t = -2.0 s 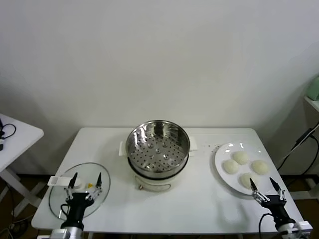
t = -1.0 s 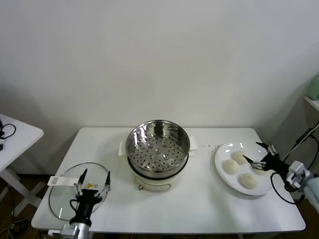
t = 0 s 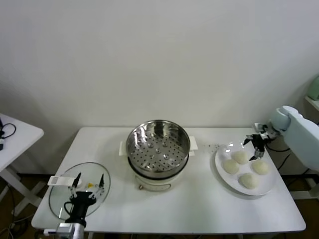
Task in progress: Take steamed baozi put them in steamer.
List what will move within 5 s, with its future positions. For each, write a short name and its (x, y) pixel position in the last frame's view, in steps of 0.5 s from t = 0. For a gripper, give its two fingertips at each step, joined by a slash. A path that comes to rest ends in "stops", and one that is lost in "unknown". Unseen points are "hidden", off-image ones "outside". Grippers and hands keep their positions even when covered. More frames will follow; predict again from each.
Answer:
white baozi: (241, 157) (241, 157) (241, 157) (240, 157) (239, 147) (222, 125) (186, 119) (161, 130) (159, 136) stops
robot's left gripper: (81, 172)/(103, 173) (79, 175)/(101, 176) (77, 178)/(100, 178) (77, 179)/(99, 179) (76, 179)/(99, 179) (78, 179)/(101, 180) (76, 180)/(99, 180) (76, 180)/(99, 181) stops
robot's right gripper: (244, 146)/(250, 162) (241, 149)/(247, 165) (238, 151)/(244, 166) (238, 152)/(243, 165) (236, 141)/(242, 154) (211, 115)/(222, 126) (172, 119)/(186, 125) (151, 131)/(166, 133) (151, 137)/(167, 138) (150, 139)/(167, 140) (154, 134)/(172, 135)

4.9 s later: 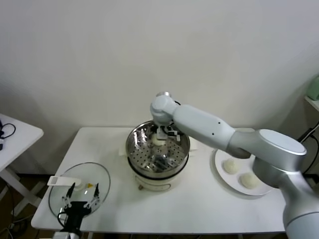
white baozi: (230, 166) (230, 166) (230, 166) (230, 166) (230, 166) (229, 164) (225, 152) (220, 139) (197, 123) (169, 125) (146, 141)
robot's left gripper: (75, 182)/(98, 183) (76, 179)/(99, 180) (77, 177)/(100, 177) (76, 179)/(99, 179) (76, 181)/(99, 181) (77, 181)/(99, 181) (77, 181)/(100, 181) (77, 179)/(100, 179) (80, 178)/(103, 178) (79, 179)/(102, 179) (78, 180)/(102, 180)
robot's right gripper: (152, 136)/(170, 137) (177, 122)/(195, 130) (216, 131)/(225, 147) (228, 150)/(234, 166) (228, 157)/(234, 173) (228, 160)/(233, 175) (229, 160)/(233, 173) (222, 140)/(225, 153) (194, 112)/(195, 125) (158, 121)/(160, 135) (143, 138)/(145, 151)

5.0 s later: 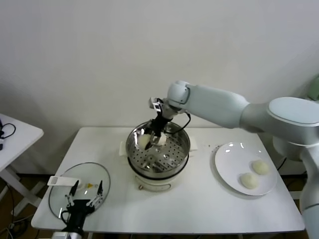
white baozi: (146, 141) (145, 145) (145, 148) (143, 150) stops
robot's right gripper: (143, 138)/(145, 151) (144, 142)/(146, 156) (143, 143)/(146, 157) (143, 141)/(147, 156) (166, 128)/(172, 145) (218, 134)/(227, 152) (248, 162)/(256, 180) (254, 169)/(262, 187) (248, 172)/(256, 189) (245, 173)/(253, 190) (246, 173)/(253, 188)

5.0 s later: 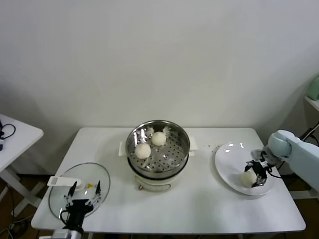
white baozi: (249, 178) (234, 151) (200, 126) (185, 139) (170, 153) (161, 161) stops
robot's right gripper: (246, 173)/(253, 188) (226, 146)/(238, 159) (191, 124)/(208, 131) (157, 141)/(176, 143) (152, 158)/(169, 156) (151, 163)/(169, 159) (152, 166)/(170, 162) (152, 165)/(171, 160) (156, 152)/(176, 150) (184, 126)/(200, 139) (238, 132)/(247, 150)

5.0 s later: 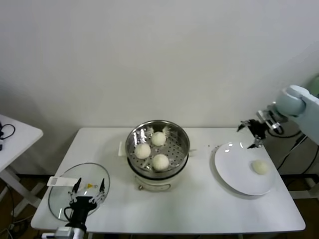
white baozi: (260, 167) (260, 167) (260, 167) (260, 167) (259, 167) (253, 156) (234, 140) (198, 124) (174, 134) (172, 142) (173, 145)
robot's left gripper: (81, 178)/(103, 178) (80, 178)/(103, 178) (81, 179)/(103, 179) (81, 179)/(104, 179) (81, 180)/(103, 180) (80, 180)/(103, 180) (83, 177)/(105, 177) (85, 172)/(108, 173) stops
robot's right gripper: (238, 132)/(247, 150) (261, 154)/(271, 172) (261, 160)/(270, 177) (256, 160)/(265, 176) (256, 161)/(264, 175) (256, 159)/(262, 171) (234, 132)/(237, 144) (199, 121)/(201, 133) (175, 131)/(177, 143) (171, 139)/(173, 150) (174, 143)/(177, 155)

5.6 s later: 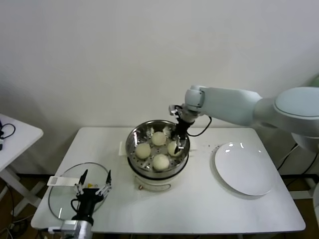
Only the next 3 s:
robot's right gripper: (172, 140)/(176, 155) (169, 132)/(172, 147) (175, 127)/(176, 143) (183, 122)/(180, 140) (192, 117)/(181, 133) (221, 139)/(203, 148) (238, 164)/(218, 169)

